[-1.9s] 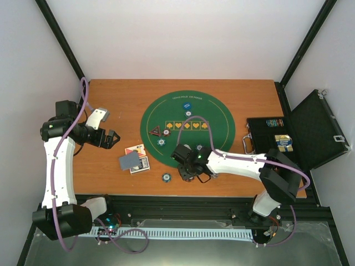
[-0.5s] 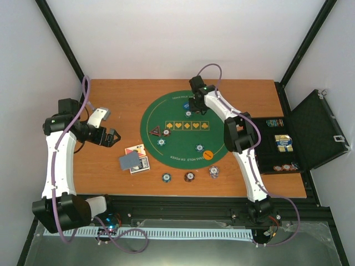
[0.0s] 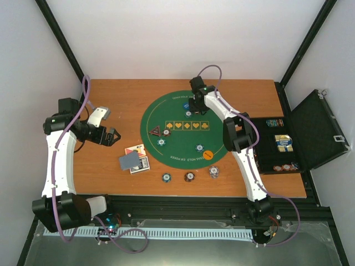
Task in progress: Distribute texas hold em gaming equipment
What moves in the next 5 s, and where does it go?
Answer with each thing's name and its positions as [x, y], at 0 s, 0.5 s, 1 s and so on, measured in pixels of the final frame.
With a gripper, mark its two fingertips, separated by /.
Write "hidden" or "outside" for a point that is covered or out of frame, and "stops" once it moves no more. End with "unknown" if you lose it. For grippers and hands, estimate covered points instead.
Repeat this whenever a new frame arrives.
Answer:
red and black poker chip stack: [190, 177] [190, 177] [190, 177] [190, 177] [190, 177] hidden hidden hidden hidden hidden [211, 144]
robot's right gripper: [191, 110]/[200, 109] [191, 105]/[202, 104] [186, 139]/[203, 135] [192, 162]/[210, 156] [190, 169]/[204, 164] [184, 175]/[195, 170] [182, 177]/[193, 172] [185, 176]/[192, 173] [182, 167]/[189, 164] [204, 144]/[212, 142] [207, 144]/[215, 143]

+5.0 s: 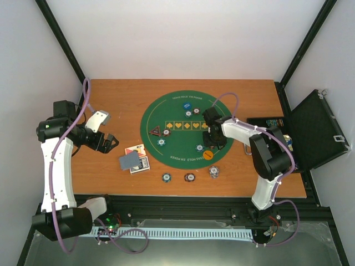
robot's right gripper: [207, 144]/[215, 143] [204, 142]/[216, 141] [203, 142]/[220, 141] [208, 168]/[225, 166] [208, 171]/[222, 169] [209, 172]/[220, 170] [209, 173]/[219, 171] [210, 173]/[218, 172] [205, 164]/[214, 162] [177, 138]/[185, 135] [163, 125]/[170, 122]

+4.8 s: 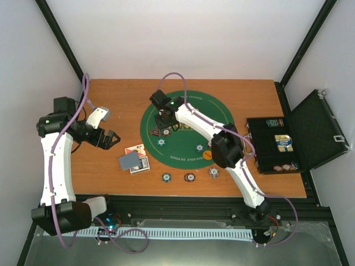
robot's right gripper: [161, 125]/[169, 122] [165, 128]/[172, 125] [162, 127]/[169, 125] [162, 127]/[169, 125] [161, 128]/[172, 124] [180, 133]/[193, 129] [203, 163]/[219, 160] [206, 170]/[220, 167] [207, 171]/[217, 169] [208, 172]/[217, 170] [208, 166]/[217, 164]

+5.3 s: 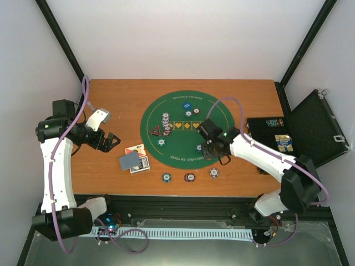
robot's right gripper: [207, 152]/[215, 150] [202, 115]/[210, 114] [202, 108]/[210, 109] [201, 110]/[210, 110] [203, 112]/[215, 112] [200, 148]/[215, 147] [202, 169]/[218, 167] [206, 174]/[221, 171] [206, 173]/[220, 171] [208, 172]/[219, 171] [209, 170]/[218, 169]

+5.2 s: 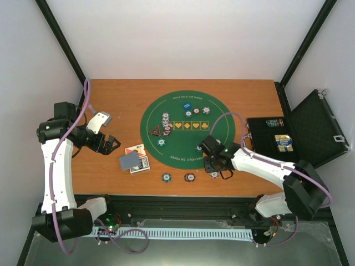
robot's left gripper: [103, 135]/[120, 145] [103, 136]/[119, 145] [103, 136]/[120, 145] [105, 139]/[120, 148] [104, 143]/[119, 153] [107, 153]/[120, 165] [107, 154]/[119, 168] [115, 154]/[122, 171] [119, 151]/[125, 169] [120, 155]/[125, 172] [121, 155]/[126, 172]
robot's right gripper: [209, 166]/[217, 164] [219, 131]/[227, 132] [216, 139]/[224, 139] [215, 140]/[225, 141] [213, 136]/[228, 137] [191, 139]/[208, 138] [182, 144]/[202, 143] [180, 148]/[200, 147] stops

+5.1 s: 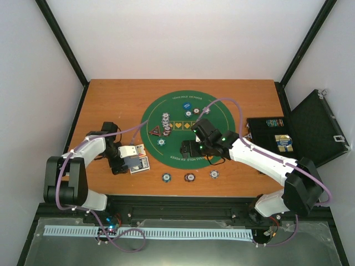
blue-backed deck of cards: [129, 161] [129, 161] [129, 161] [129, 161] [130, 160] [130, 160] [132, 158] [137, 156] stops
robot's left gripper: [121, 155]/[126, 172] [121, 156]/[127, 173] [121, 157]/[126, 172] [122, 158]/[126, 171] [122, 159]/[126, 170] [122, 159]/[126, 170] [124, 157]/[127, 168] [131, 153]/[134, 165] [131, 154]/[134, 165] [131, 154]/[134, 166] [135, 148]/[139, 168]
robot's right gripper: [181, 151]/[200, 149] [181, 151]/[200, 149] [181, 151]/[201, 149] [181, 152]/[201, 151] [180, 154]/[200, 153] [174, 153]/[191, 154] [162, 153]/[174, 155] [146, 157]/[154, 162] [142, 156]/[148, 161] [135, 156]/[139, 160] [139, 161]/[141, 162]

